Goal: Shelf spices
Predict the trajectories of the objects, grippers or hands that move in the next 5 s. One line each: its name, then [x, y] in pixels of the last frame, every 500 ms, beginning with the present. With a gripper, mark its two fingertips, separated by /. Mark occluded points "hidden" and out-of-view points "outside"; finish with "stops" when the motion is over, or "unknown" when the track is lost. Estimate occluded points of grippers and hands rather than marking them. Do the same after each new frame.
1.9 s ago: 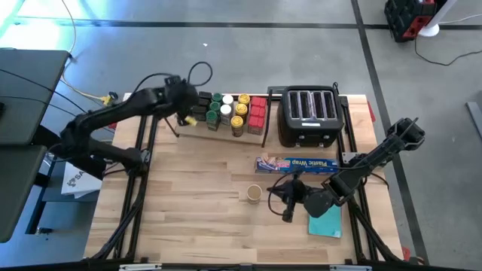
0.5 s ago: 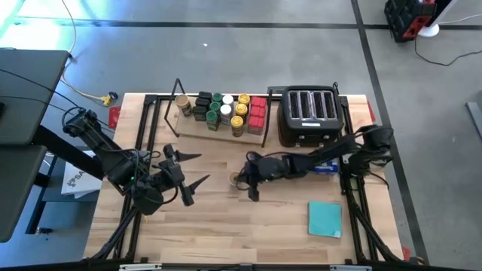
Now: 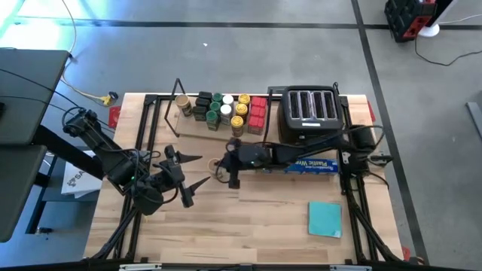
robot's left gripper: [203, 157]/[210, 176] [205, 161]/[212, 180] [205, 158]/[212, 176] [205, 160]/[212, 178] [206, 162]/[213, 180] [205, 161]/[212, 179] [217, 157]/[223, 174] [213, 148]/[215, 164] [213, 156]/[215, 171] stops
robot's right gripper: [214, 165]/[214, 165] [257, 170]/[257, 170] [261, 146]/[261, 146] [262, 137]/[262, 137] [265, 130]/[265, 130] [262, 131]/[262, 131] [261, 163]/[261, 163] [263, 169]/[263, 169] [268, 172]/[268, 172] [270, 176]/[270, 176] [270, 176]/[270, 176]

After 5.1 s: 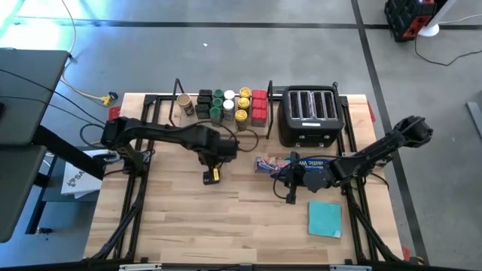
spice jar with tan lid: [216, 169] [216, 169] [216, 169] [214, 167] [210, 161] [203, 148] [195, 132] [189, 120] stops
robot's left gripper: [213, 158]/[214, 174] [214, 159]/[215, 175] [219, 157]/[220, 172] [218, 157]/[218, 171] [210, 153]/[210, 166] [188, 119]/[191, 133] [184, 109]/[187, 122] [185, 108]/[188, 122] [183, 105]/[186, 120] [184, 98]/[189, 114] [173, 97]/[182, 112]
robot's right gripper: [270, 176]/[270, 176] [270, 177]/[270, 177] [270, 178]/[270, 178] [271, 179]/[271, 179] [271, 179]/[271, 179] [270, 179]/[270, 179] [270, 179]/[270, 179] [270, 179]/[270, 179] [270, 179]/[270, 179] [270, 179]/[270, 179] [298, 179]/[298, 179]

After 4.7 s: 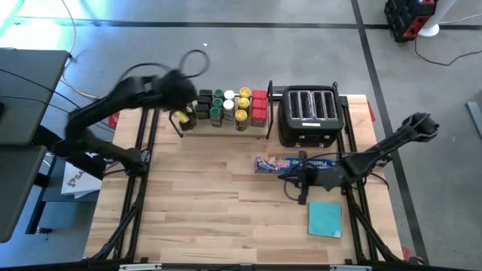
robot's left gripper: [192, 96]/[198, 113] [168, 104]/[176, 118] [187, 113]/[191, 126] [189, 129]/[193, 143] [187, 133]/[190, 145] [187, 133]/[190, 146] [189, 136]/[191, 149] [193, 151]/[192, 158] [190, 146]/[190, 147] stops
robot's right gripper: [276, 178]/[276, 178] [311, 170]/[311, 170] [316, 168]/[316, 168] [310, 169]/[310, 169] [307, 169]/[307, 169] [308, 156]/[308, 156] [304, 152]/[304, 152] [303, 154]/[303, 154] [304, 151]/[304, 151] [302, 154]/[302, 154] [301, 155]/[301, 155]

